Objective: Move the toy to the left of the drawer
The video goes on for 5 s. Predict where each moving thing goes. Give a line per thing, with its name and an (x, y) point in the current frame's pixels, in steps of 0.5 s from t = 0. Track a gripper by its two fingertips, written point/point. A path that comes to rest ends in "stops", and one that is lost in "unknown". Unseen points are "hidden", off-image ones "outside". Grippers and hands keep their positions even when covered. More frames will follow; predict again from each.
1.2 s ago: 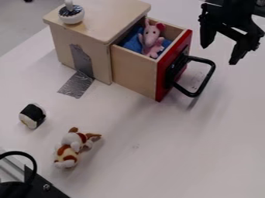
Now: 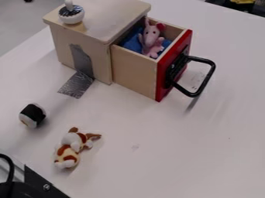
white round toy with knob: (71, 13) (71, 13) (71, 13) (71, 13) (71, 13) (69, 14) (88, 24) (106, 35) (128, 86) (132, 108) (135, 121)
black robot gripper: outside outside outside outside (46, 5)/(70, 10) (57, 8)/(67, 11) (74, 18)/(84, 22) (92, 29)/(102, 33) (114, 85)/(125, 91) (119, 102)/(131, 110) (123, 113)/(135, 122)

